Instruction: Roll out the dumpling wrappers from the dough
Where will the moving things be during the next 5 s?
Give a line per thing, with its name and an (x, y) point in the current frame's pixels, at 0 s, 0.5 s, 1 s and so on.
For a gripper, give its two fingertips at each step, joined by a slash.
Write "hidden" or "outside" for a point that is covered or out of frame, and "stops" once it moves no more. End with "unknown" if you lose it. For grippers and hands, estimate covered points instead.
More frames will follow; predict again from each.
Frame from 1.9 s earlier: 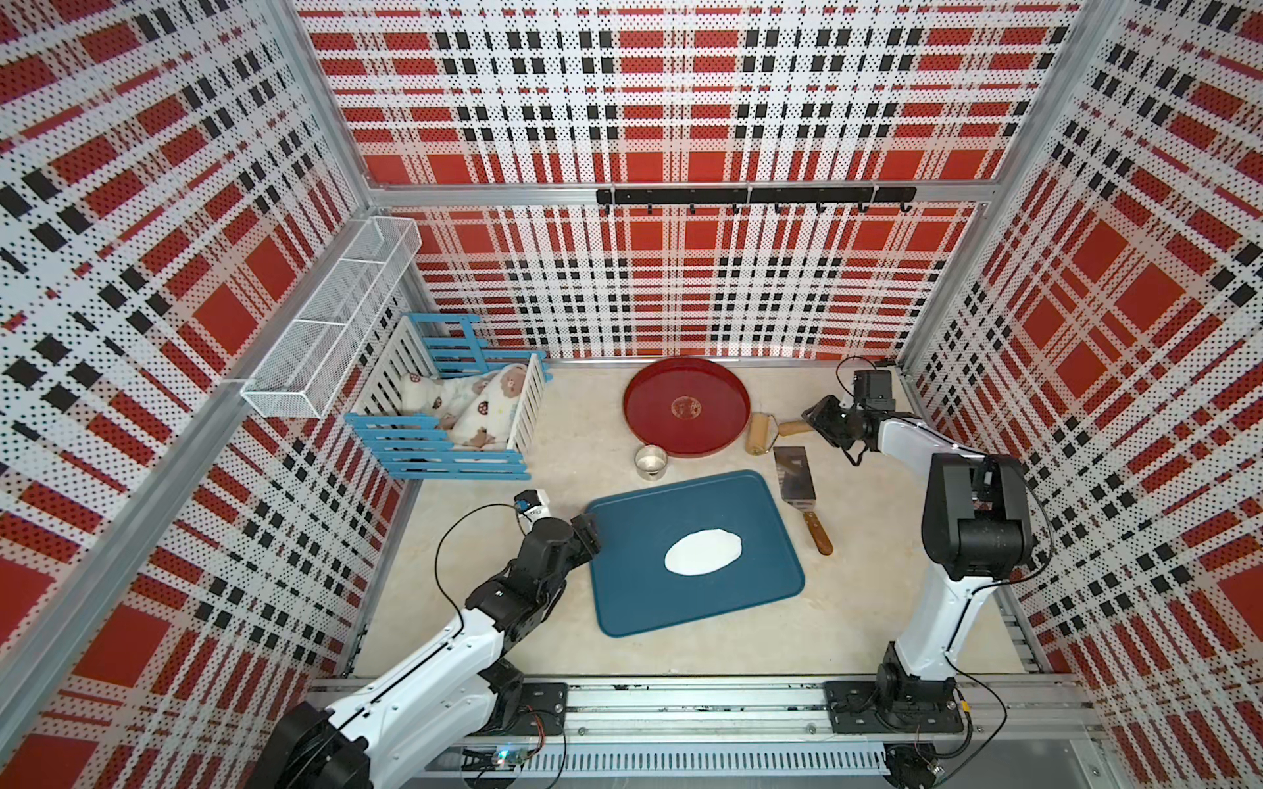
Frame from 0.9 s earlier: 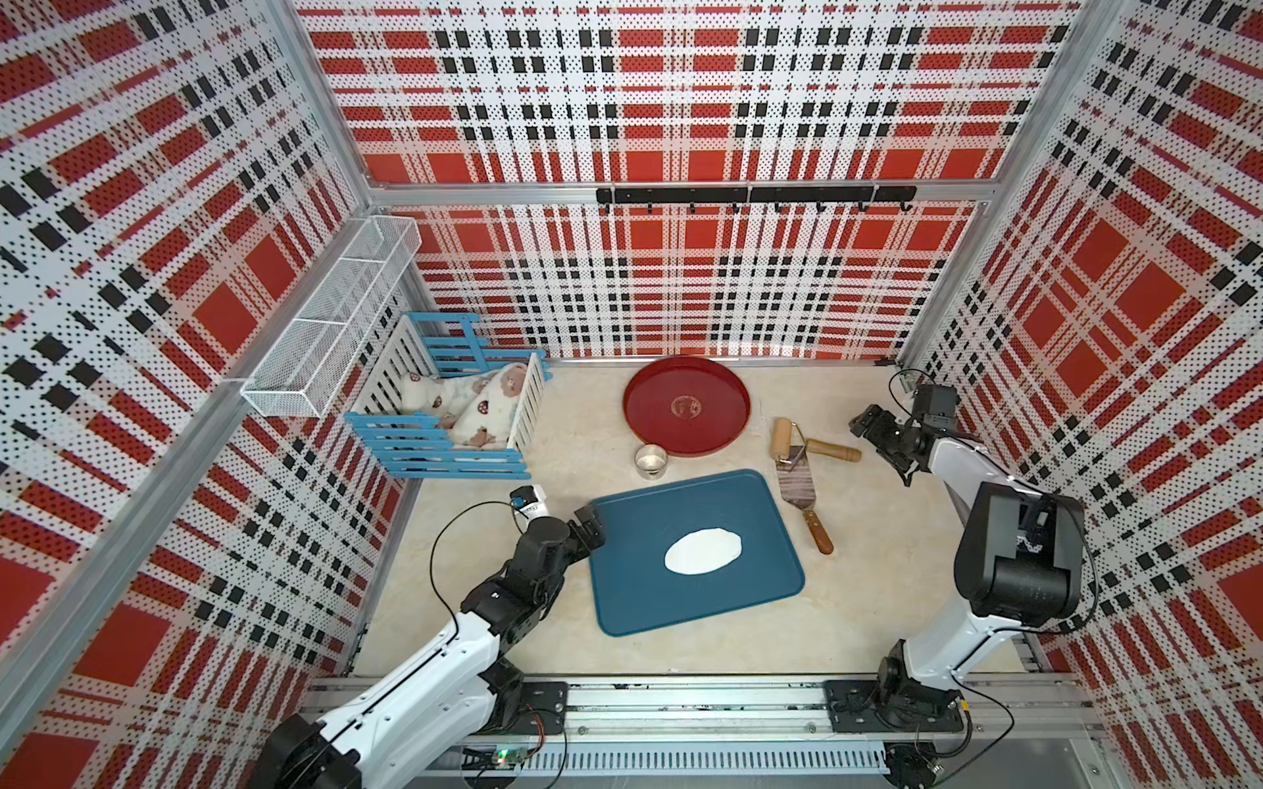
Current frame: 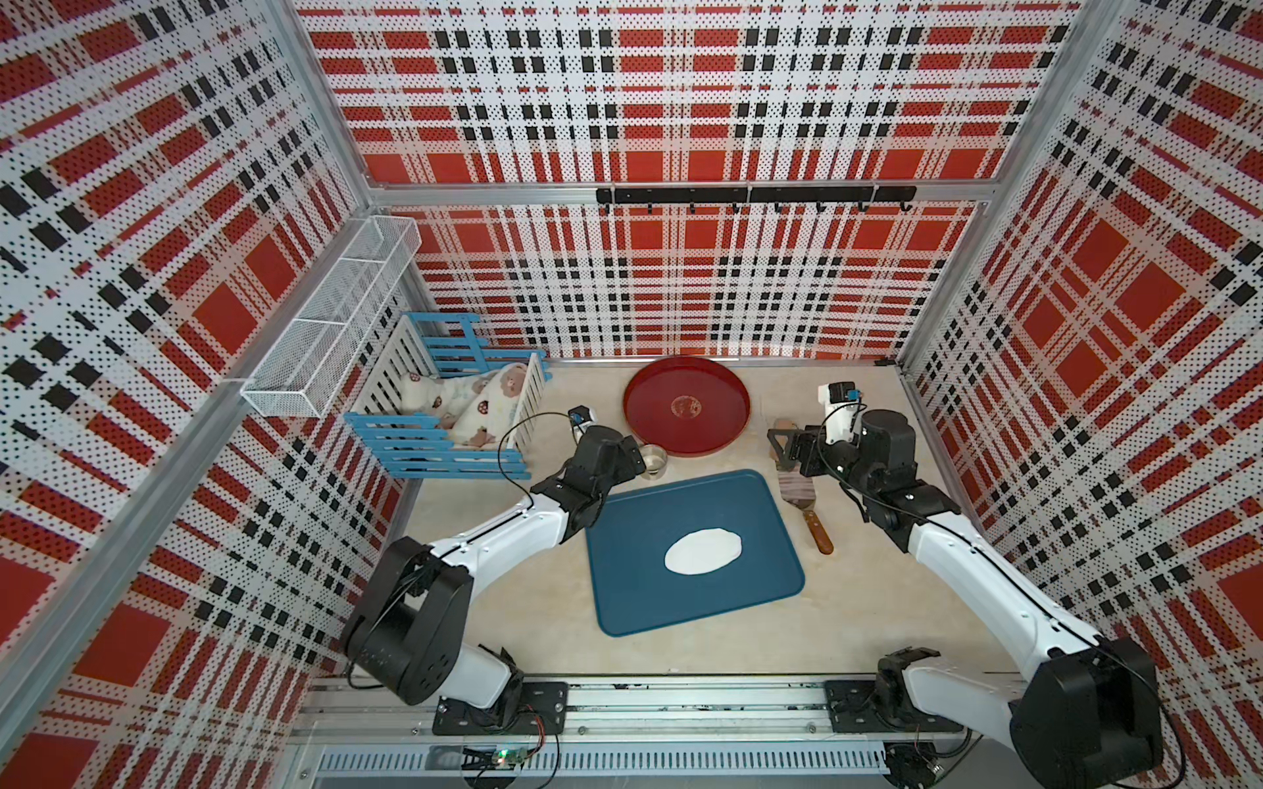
metal ring cutter: (649, 460) (649, 460) (649, 460) (649, 460) (649, 460) (677, 479) (692, 500) (703, 520) (714, 540) stops
robot's left gripper: (595, 459)/(634, 445) (617, 445)/(633, 440) (630, 454)/(642, 451) (635, 456)/(639, 456) (634, 460)/(636, 459) (655, 470)/(658, 470) (690, 505)/(693, 505) (701, 523)/(704, 523) (694, 535)/(697, 535) stops
robot's right gripper: (771, 432)/(807, 429) (774, 433)/(811, 431) (775, 433)/(811, 433) (775, 433)/(811, 433) (772, 436)/(807, 436) (741, 440)/(768, 439) (735, 487)/(752, 486) (732, 519)/(744, 518) (729, 526)/(737, 525) (722, 527)/(727, 527) (719, 528)/(723, 528)

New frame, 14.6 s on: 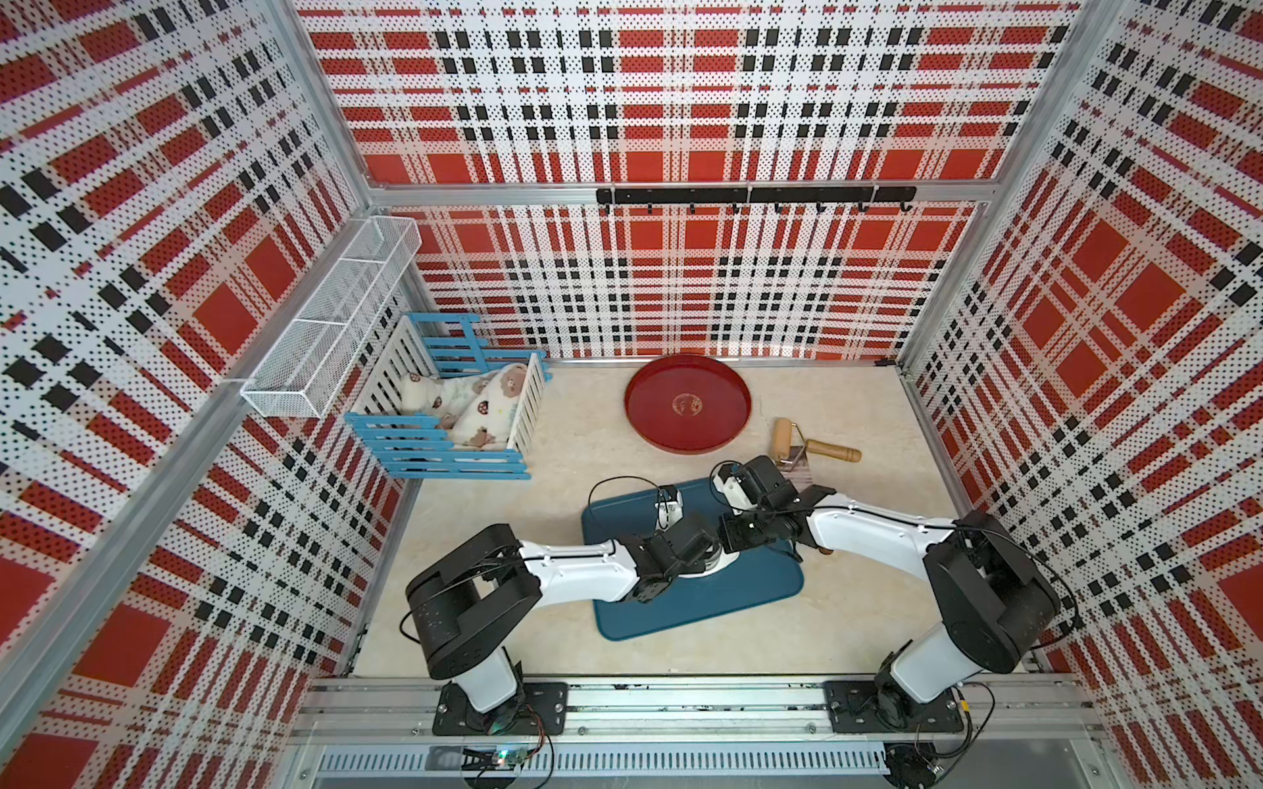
metal ring cutter: (707, 552) (710, 554) (714, 554) (716, 553) (714, 541) (712, 525) (709, 505) (652, 475) (597, 458) (592, 467) (594, 473)
robot's left gripper: (687, 547)/(690, 547) (687, 546)/(690, 546) (694, 548)/(697, 548) (696, 545)/(699, 545) (695, 534)/(697, 534) (691, 517)/(694, 517) (690, 500)/(692, 500) (639, 465)/(641, 464) (574, 463)/(576, 461) (573, 477)/(579, 474) (570, 469)/(602, 453)
robot's right gripper: (719, 540)/(720, 539) (719, 538)/(720, 538) (727, 541)/(728, 541) (729, 538)/(730, 538) (727, 526)/(728, 526) (720, 507)/(724, 506) (713, 481)/(734, 478) (757, 466)/(797, 463) (773, 473)/(815, 469) stops

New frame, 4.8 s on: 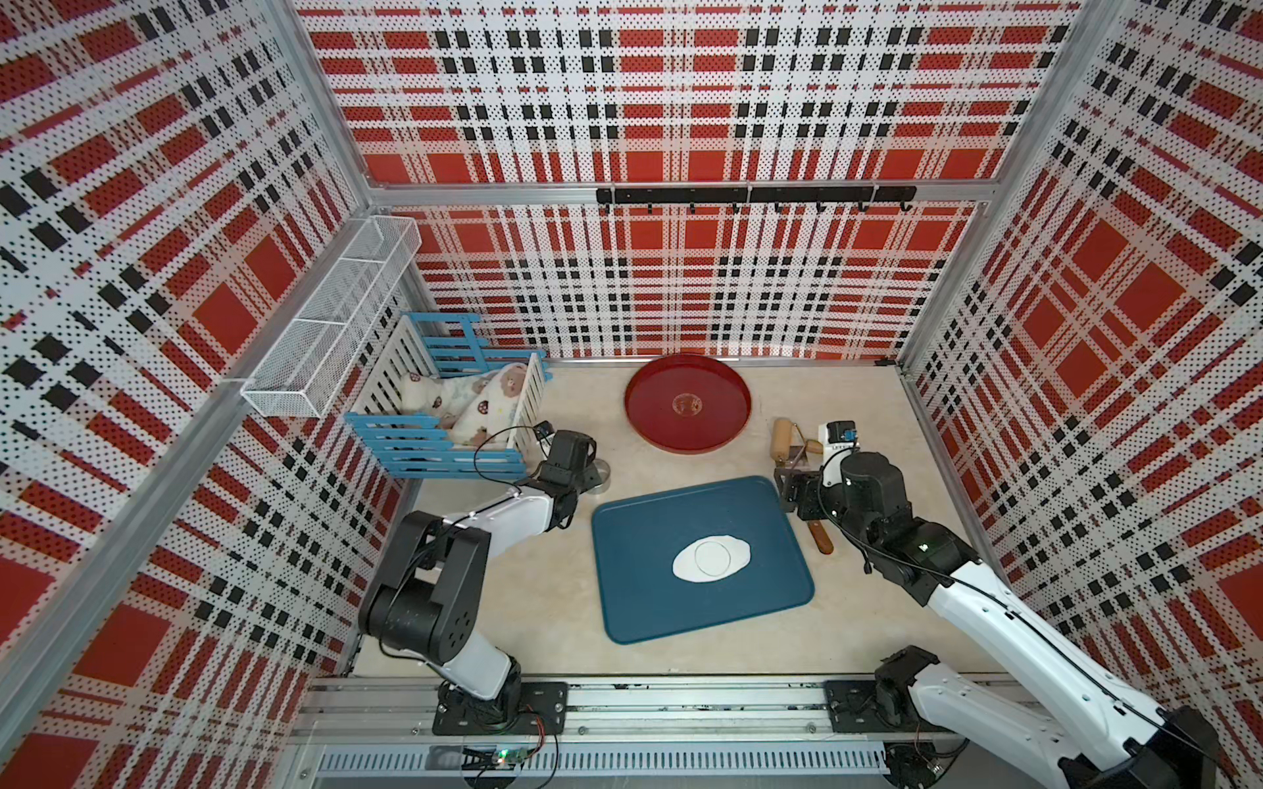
robot's left gripper: (566, 475)/(587, 465) (620, 487)/(659, 478) (636, 538)/(674, 529) stops
robot's right gripper: (778, 472)/(821, 470) (760, 501)/(791, 499) (744, 545)/(765, 547) (742, 555)/(758, 558) (738, 551)/(750, 554) (735, 551)/(746, 553) (734, 539)/(749, 541) (735, 551)/(753, 554) (729, 551)/(745, 555) (726, 547)/(742, 550) (735, 553)/(751, 555)

